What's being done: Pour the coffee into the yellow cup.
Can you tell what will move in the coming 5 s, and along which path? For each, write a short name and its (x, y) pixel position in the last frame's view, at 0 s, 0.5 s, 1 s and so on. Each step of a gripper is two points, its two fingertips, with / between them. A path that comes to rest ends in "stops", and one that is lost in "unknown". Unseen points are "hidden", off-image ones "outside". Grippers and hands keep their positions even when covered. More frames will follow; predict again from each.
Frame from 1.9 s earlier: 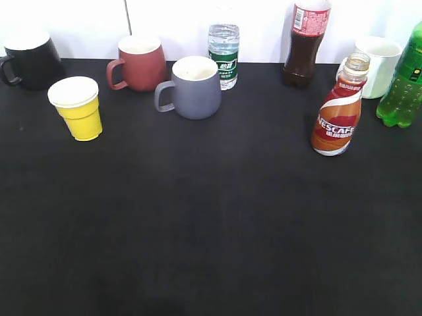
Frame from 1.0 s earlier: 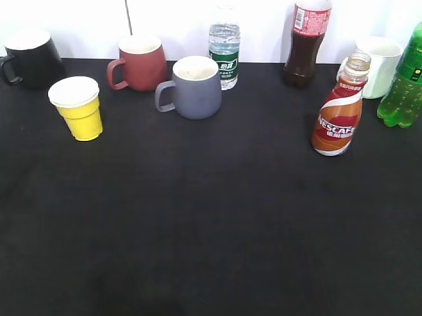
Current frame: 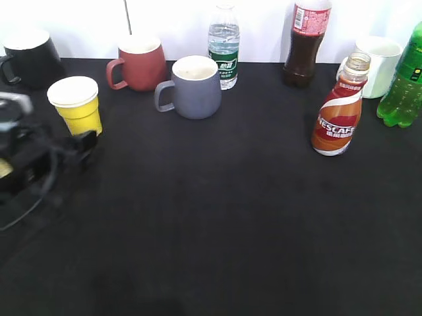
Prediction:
yellow paper cup: (77, 109) (75, 107) (154, 93) (201, 113) (208, 119) (208, 118) (208, 118) (211, 120) (217, 122) (229, 125) (266, 126)
Nescafe coffee bottle: (340, 107) (340, 107) (340, 107) (340, 107) (340, 107) (340, 107) (340, 107) (341, 97) (344, 81) (348, 65) (358, 54)
robot's left gripper: (50, 130)/(91, 135) (77, 117)/(106, 120) (150, 100)/(168, 111) (217, 136)/(230, 157) (219, 135)/(231, 156) (220, 135)/(232, 156) (220, 135)/(232, 156) (220, 135)/(232, 156) (220, 135)/(232, 156) (250, 137)/(262, 162) (299, 131)/(316, 160)
robot's right gripper: outside outside outside outside outside outside (347, 138)/(383, 128) (315, 131)/(342, 122) (316, 127)/(339, 119) (330, 83)/(356, 60) (344, 65)/(367, 21)

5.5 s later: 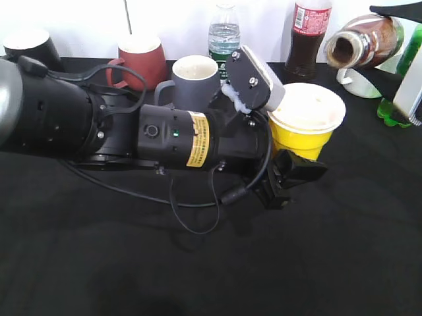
yellow paper cup: (303, 127) (304, 128) (305, 129) (307, 130) (270, 114) (232, 97) (193, 86) (152, 99) (124, 109) stops
Nescafe coffee bottle: (368, 41) (368, 41) (368, 40) (368, 40) (373, 30) (379, 21) (383, 14) (385, 16) (386, 19) (375, 50) (358, 92)
robot's left gripper: (300, 143)/(320, 171) (303, 145)/(323, 173) (303, 145)/(323, 173) (303, 146)/(322, 174) (302, 146)/(321, 174) (266, 122)/(283, 145) (185, 97)/(201, 113) (128, 96)/(145, 105) (131, 117)/(149, 129) (100, 132)/(127, 145) (85, 99)/(113, 113)
robot's right gripper: (353, 55)/(373, 10) (356, 54)/(373, 8) (360, 44)/outside (361, 44)/outside (357, 47)/(375, 0) (342, 46)/(370, 27) (354, 29)/(384, 17) (355, 31)/(384, 19) (356, 36)/(386, 25) (345, 69)/(373, 61) (331, 123)/(358, 115)

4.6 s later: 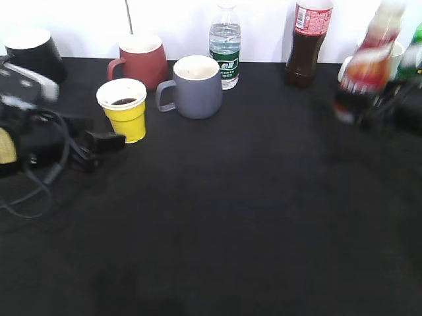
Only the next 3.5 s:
Nescafe coffee bottle: (369, 66) (355, 98) stops
robot's left gripper: (93, 125)/(120, 140) (85, 100)/(113, 114) (68, 156)/(105, 165) outside outside stops
robot's right gripper: (340, 92)/(368, 84) (330, 129)/(361, 122) (389, 129)/outside outside outside stops

